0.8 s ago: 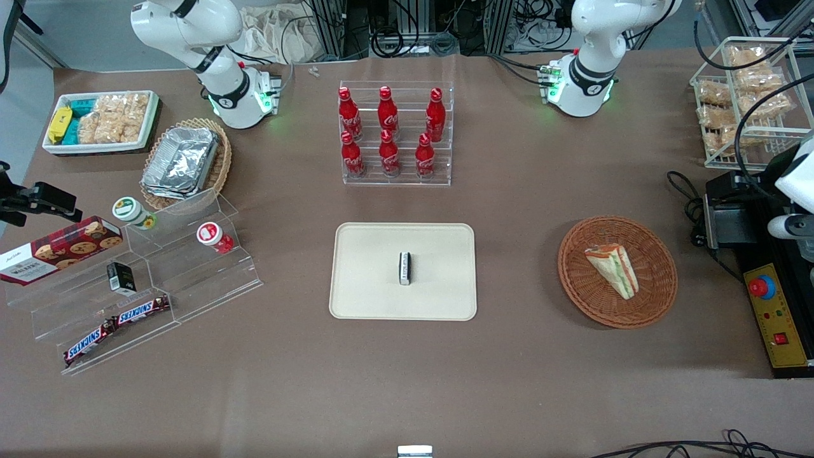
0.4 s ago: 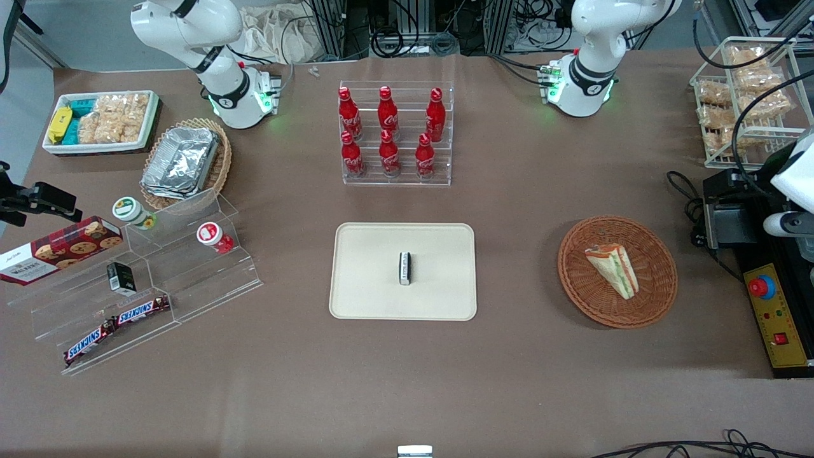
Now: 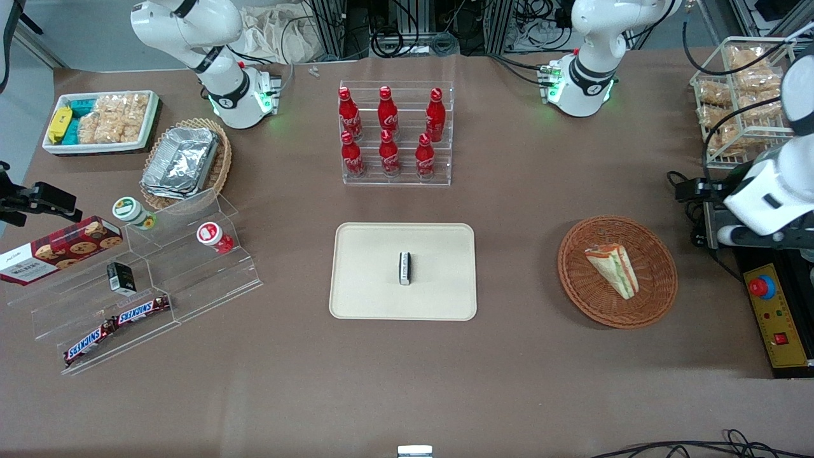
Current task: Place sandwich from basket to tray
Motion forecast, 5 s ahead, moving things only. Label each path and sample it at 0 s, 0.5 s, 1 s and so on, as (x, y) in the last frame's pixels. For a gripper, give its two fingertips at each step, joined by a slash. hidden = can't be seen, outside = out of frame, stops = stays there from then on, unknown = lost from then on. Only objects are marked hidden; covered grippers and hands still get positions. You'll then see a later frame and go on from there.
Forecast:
wrapped triangular sandwich: (613, 270) (613, 270) (613, 270) (613, 270) (623, 262) (643, 248) (645, 235) hidden hidden hidden (454, 261)
gripper: (676, 202)/(727, 204) (631, 244)/(671, 235) (606, 269)/(637, 253) (601, 274)/(626, 260) (613, 265)/(623, 260) (642, 238)/(653, 233) (638, 225)/(646, 223) (508, 234)/(515, 235) (458, 248)/(464, 250) (452, 252)/(460, 254) (448, 247)/(480, 253)

